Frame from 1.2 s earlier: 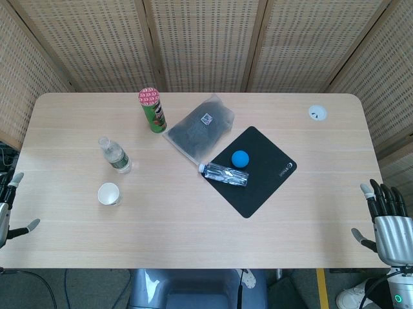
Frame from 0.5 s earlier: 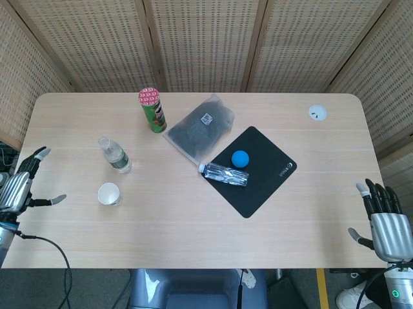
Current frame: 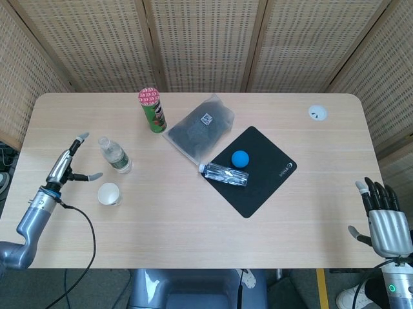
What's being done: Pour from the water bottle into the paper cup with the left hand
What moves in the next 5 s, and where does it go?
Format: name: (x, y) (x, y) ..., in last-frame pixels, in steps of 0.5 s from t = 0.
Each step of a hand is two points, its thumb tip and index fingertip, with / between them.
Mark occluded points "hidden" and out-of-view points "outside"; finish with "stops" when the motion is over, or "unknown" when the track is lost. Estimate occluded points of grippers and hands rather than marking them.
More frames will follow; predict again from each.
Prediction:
clear water bottle with green label: (116, 156) (116, 156) (120, 156) (121, 152) (113, 148) (86, 152) (59, 168) (60, 176) (68, 177) (68, 176) (72, 176)
left robot hand: (102, 174)/(88, 133) (118, 165)/(103, 128) (132, 160)/(117, 128) (131, 157)/(131, 142) (121, 154)/(124, 142) (94, 162)/(96, 144) (66, 179)/(67, 155) (65, 187)/(70, 164) (72, 188)/(81, 167) (74, 187)/(84, 169) (76, 188)/(87, 169)
right robot hand: (349, 227)/(357, 182) (351, 224)/(360, 179) (357, 221)/(367, 178) (356, 222)/(365, 178) (354, 223)/(363, 179) (352, 224)/(361, 180) (352, 226)/(361, 181) (353, 227)/(362, 182) (354, 227)/(364, 182) (356, 227)/(366, 182) (356, 227)/(367, 182)

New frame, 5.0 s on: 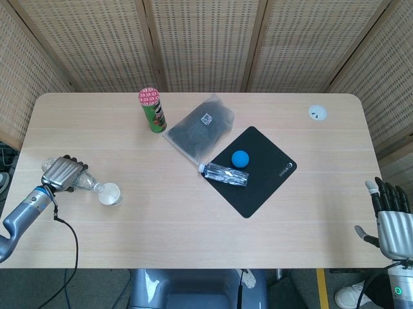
clear water bottle with green label: (72, 176) (70, 175) (71, 173) (77, 159) (96, 146) (113, 149) (117, 154) (117, 156) (114, 157) stops
left robot hand: (76, 188)/(87, 169) (75, 187)/(85, 167) (77, 185)/(84, 163) (85, 169)/(87, 148) (106, 154)/(108, 140) (123, 156)/(125, 143) (127, 158)/(128, 144) (127, 161)/(124, 139) (124, 163)/(114, 134) (120, 165)/(106, 132) (100, 170)/(88, 132)

